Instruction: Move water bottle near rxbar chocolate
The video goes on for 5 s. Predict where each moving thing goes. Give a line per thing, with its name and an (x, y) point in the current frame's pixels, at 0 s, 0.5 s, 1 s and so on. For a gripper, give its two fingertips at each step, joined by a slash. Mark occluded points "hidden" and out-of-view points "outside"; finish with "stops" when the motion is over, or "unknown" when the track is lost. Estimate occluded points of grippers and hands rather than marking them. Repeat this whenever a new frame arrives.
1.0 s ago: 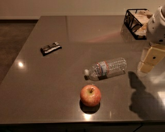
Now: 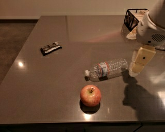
clear plastic water bottle: (107, 69) (107, 69) (107, 69) (107, 68) (106, 67) (100, 61) (92, 55) (81, 50) (73, 47) (69, 46) (65, 46)
robot gripper: (133, 75)/(127, 37) (124, 80)/(118, 45) (119, 86)/(111, 53) (114, 82)/(109, 58) (112, 75)/(110, 61) (107, 68)/(105, 55) (98, 62)/(96, 50) (88, 57)/(87, 46) (79, 53)/(78, 43) (75, 52)/(74, 42) (71, 52)/(70, 42)

